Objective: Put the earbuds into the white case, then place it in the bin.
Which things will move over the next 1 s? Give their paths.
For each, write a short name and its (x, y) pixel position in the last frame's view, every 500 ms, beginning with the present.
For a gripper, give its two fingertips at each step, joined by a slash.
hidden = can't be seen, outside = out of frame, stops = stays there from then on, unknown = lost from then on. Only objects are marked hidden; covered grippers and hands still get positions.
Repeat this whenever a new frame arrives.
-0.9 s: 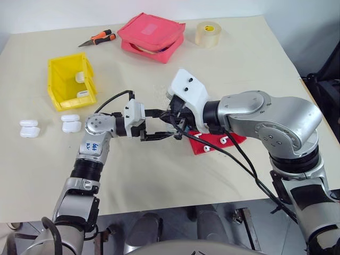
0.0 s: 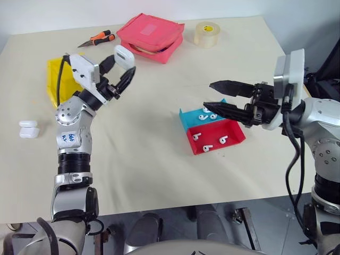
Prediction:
white earbud case: (124, 57) (95, 69) (71, 86)
left gripper: (117, 54)/(135, 66) (86, 59)/(109, 68) (60, 67)/(86, 73)
right gripper: (209, 85)/(203, 104) (215, 92)/(208, 118) (217, 95)/(210, 123)

